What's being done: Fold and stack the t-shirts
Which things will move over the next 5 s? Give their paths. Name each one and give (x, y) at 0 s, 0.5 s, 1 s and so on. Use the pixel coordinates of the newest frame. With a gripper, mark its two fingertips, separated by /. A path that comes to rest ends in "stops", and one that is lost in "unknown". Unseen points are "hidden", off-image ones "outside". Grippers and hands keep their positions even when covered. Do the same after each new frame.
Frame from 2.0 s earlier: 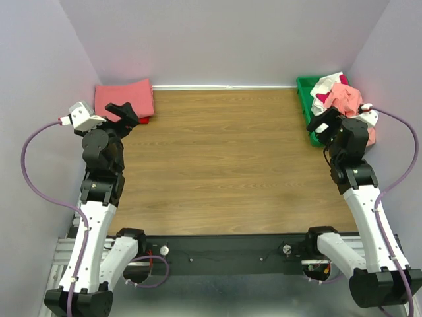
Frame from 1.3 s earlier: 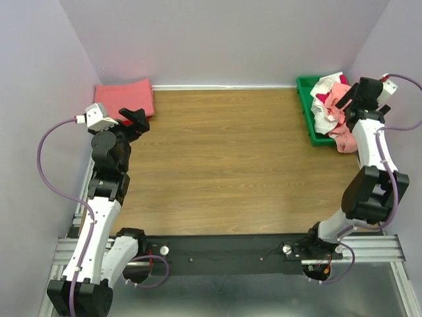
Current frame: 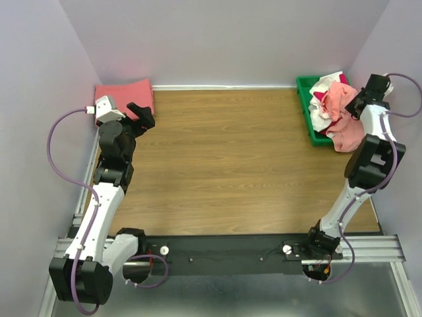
salmon pink t-shirt: (347, 117) (347, 117) (347, 117) (347, 114) (362, 82) (334, 83) (270, 91) (231, 116) (235, 132) stops
crimson t-shirt: (338, 111) (338, 111) (338, 111) (339, 111) (347, 113) (342, 128) (342, 125) stops
robot's left gripper: (128, 117)/(148, 107) (126, 117)/(147, 107) (128, 117)/(149, 107) (128, 118)/(148, 108) (124, 116)/(145, 106) (125, 117)/(146, 107) (128, 120)/(149, 111) (130, 128)/(149, 118) (159, 142)/(175, 134) (176, 137)/(186, 133) (185, 135)/(185, 135)
robot's right gripper: (351, 111)/(351, 111) (388, 63)/(389, 64) (340, 115)/(352, 126) (344, 120)/(344, 120) (385, 69)/(385, 69) (380, 28)/(380, 28) (272, 37)/(272, 37) (269, 90)/(271, 91) (291, 129)/(309, 138) (268, 150)/(285, 159) (269, 149)/(270, 149)

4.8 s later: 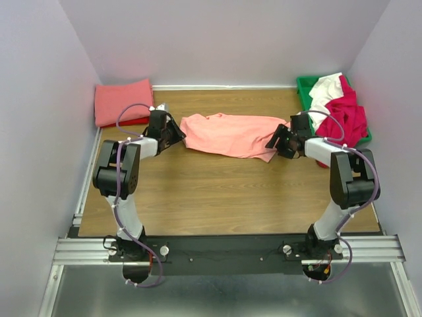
salmon pink t-shirt: (235, 135) (233, 134) (226, 128) (218, 122) (220, 87) (222, 111) (220, 142) stops
robot's left gripper: (183, 136)/(185, 135) (183, 127)/(183, 127) (150, 91)/(150, 91) (136, 56)/(136, 56) (140, 34)/(140, 34) (152, 128)/(157, 126) (136, 137)/(154, 126) (150, 145)/(167, 135) (148, 153)/(165, 142) (142, 177)/(157, 164) (140, 182)/(155, 168)
robot's right gripper: (266, 147)/(277, 153) (272, 139)/(272, 139) (298, 96)/(298, 96) (302, 54)/(302, 54) (287, 37)/(287, 37) (279, 136)/(283, 137) (278, 142)/(297, 149) (277, 150)/(296, 159) (279, 166)/(297, 176) (276, 181)/(292, 191) (277, 170)/(277, 170)

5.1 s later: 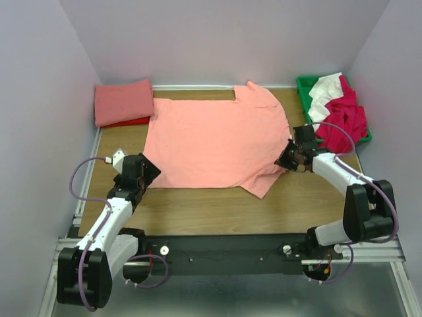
salmon pink t-shirt: (220, 141) (219, 137) (219, 137) (219, 137) (219, 136) (223, 137) (229, 146) (230, 145) (231, 141) (229, 133) (225, 113)
robot's left gripper: (140, 182)/(155, 168) (141, 187)/(156, 174) (150, 180)/(150, 180) (150, 173)/(150, 173) (150, 169)/(150, 169) (148, 166)/(148, 166) (146, 163)/(146, 163) (147, 164)/(147, 164) (148, 161)/(148, 161) (143, 127)/(143, 127) (102, 82)/(102, 82)
robot's right gripper: (276, 162)/(276, 162) (275, 146)/(278, 148) (274, 140)/(287, 149) (277, 164)/(286, 169) (276, 160)/(281, 163) (282, 159)/(282, 159) (286, 186)/(287, 187) (283, 192)/(283, 192) (290, 172)/(290, 172) (299, 122)/(299, 122) (365, 63)/(365, 63)

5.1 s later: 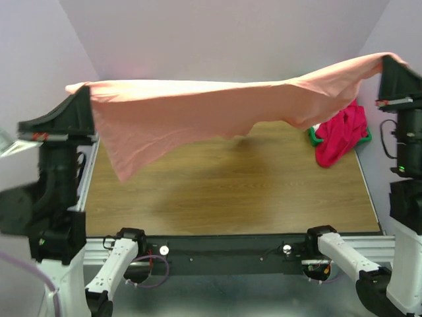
salmon pink t-shirt: (224, 109) (241, 168) (228, 175) (224, 169) (222, 166) (220, 170) (219, 174) stops
robot's left gripper: (84, 83)/(84, 83) (68, 91)/(68, 91) (148, 104)/(148, 104) (160, 117)/(160, 117) (161, 105)/(161, 105) (155, 114)/(155, 114) (152, 116)/(152, 116) (144, 123)/(157, 115) (137, 118)/(153, 107) (143, 138)/(159, 128) (143, 136)/(158, 126)
robot's right gripper: (389, 54)/(389, 54) outside (298, 77)/(298, 77) (267, 112)/(267, 112) (270, 112)/(270, 112) (277, 129)/(277, 129) (275, 145)/(275, 145) (270, 164)/(272, 165) (255, 159)/(265, 162) (234, 162)/(244, 160) (244, 161)/(248, 161)

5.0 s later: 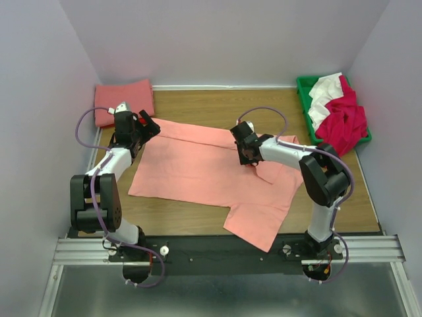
salmon pink t-shirt: (219, 176) (219, 176) (219, 176) (219, 176) (219, 176) (219, 176) (223, 173) (229, 166) stops
robot's left gripper: (143, 136)/(158, 126) (142, 136)/(158, 126) (142, 136)/(158, 126) (142, 136)/(158, 126) (142, 136)/(158, 126) (146, 120)/(162, 110) (160, 127)/(174, 119) (158, 127)/(173, 118) (165, 146)/(182, 137) (180, 188)/(197, 179) (173, 190)/(190, 179)
robot's right gripper: (244, 161)/(248, 161) (248, 165)/(252, 164) (249, 167)/(251, 166) (246, 164)/(246, 164) (228, 164)/(245, 163) (257, 143)/(276, 149) (267, 134)/(284, 141) (267, 125)/(284, 131) (280, 131)/(298, 141) (282, 139)/(300, 149) (282, 141)/(300, 151)

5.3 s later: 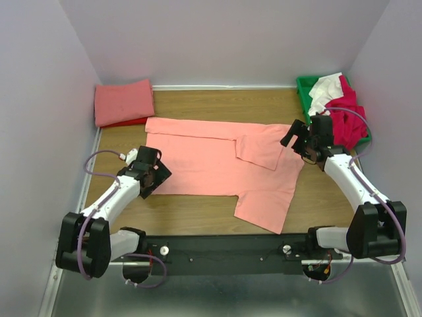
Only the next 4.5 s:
salmon pink t-shirt: (226, 166) (226, 166) (225, 166) (225, 166) (225, 166) (225, 166) (226, 166) (226, 162) (223, 152) (222, 147)
robot's left gripper: (151, 191)/(167, 177) (130, 193)/(143, 177) (137, 190)/(141, 186) (142, 186)/(142, 186) (146, 182)/(146, 182) (146, 180)/(146, 180) (148, 180)/(148, 180) (147, 172)/(147, 172) (149, 155)/(149, 155) (149, 140)/(149, 140)
robot's right gripper: (283, 141)/(301, 151) (283, 142)/(301, 152) (284, 142)/(302, 152) (282, 144)/(300, 154) (254, 200)/(275, 202) (257, 226)/(275, 224) (263, 225)/(268, 224) (264, 200)/(264, 200) (269, 158)/(269, 158) (272, 140)/(272, 140)

